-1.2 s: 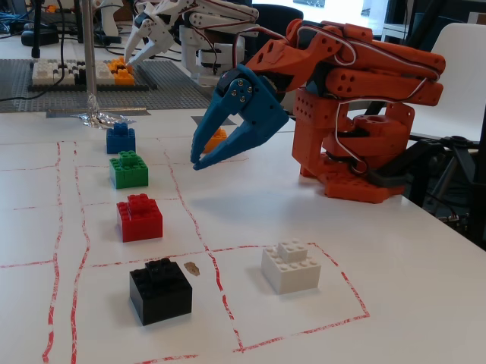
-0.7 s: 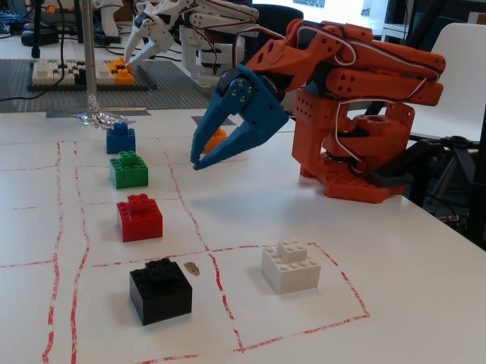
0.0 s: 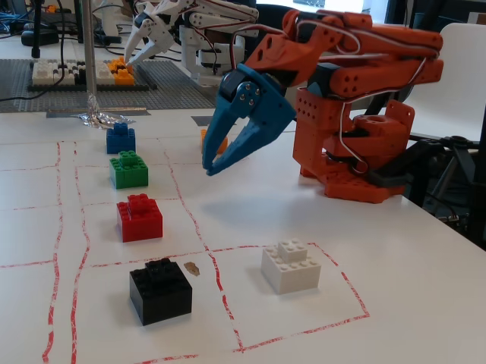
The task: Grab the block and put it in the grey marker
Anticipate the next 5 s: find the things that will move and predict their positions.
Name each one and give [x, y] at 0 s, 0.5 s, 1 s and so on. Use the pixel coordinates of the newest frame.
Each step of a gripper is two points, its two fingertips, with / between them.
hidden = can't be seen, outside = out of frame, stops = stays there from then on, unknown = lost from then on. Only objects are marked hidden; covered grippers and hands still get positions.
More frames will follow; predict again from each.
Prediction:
red toy block: [140, 218] [140, 218] [140, 218] [140, 218] [140, 218] [140, 218] [134, 220] [136, 213] [171, 121] [210, 83] [210, 76]
gripper: [214, 174]/[214, 174] [223, 146]/[223, 146] [207, 169]/[187, 154] [202, 194]/[172, 166] [191, 215]/[164, 184] [184, 228]/[160, 200] [167, 228]/[150, 208] [164, 224]/[151, 209] [197, 126]/[180, 116] [232, 93]/[219, 85] [228, 95]/[220, 88]

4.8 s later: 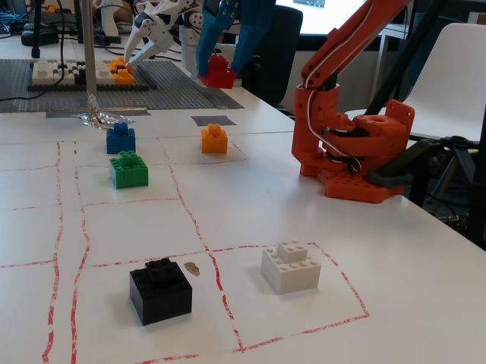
red toy block: [217, 74] [200, 80] [204, 92] [208, 104] [211, 113] stops
gripper: [234, 87]/[224, 79] [216, 91]/[211, 83] [228, 110]/[223, 102] [228, 121]/[223, 115] [228, 120]/[219, 107] [252, 70]/[243, 58] [201, 66]/[201, 66] [164, 85]/[164, 85] [201, 160]/[201, 160] [200, 170]/[200, 170] [197, 166]/[197, 166]

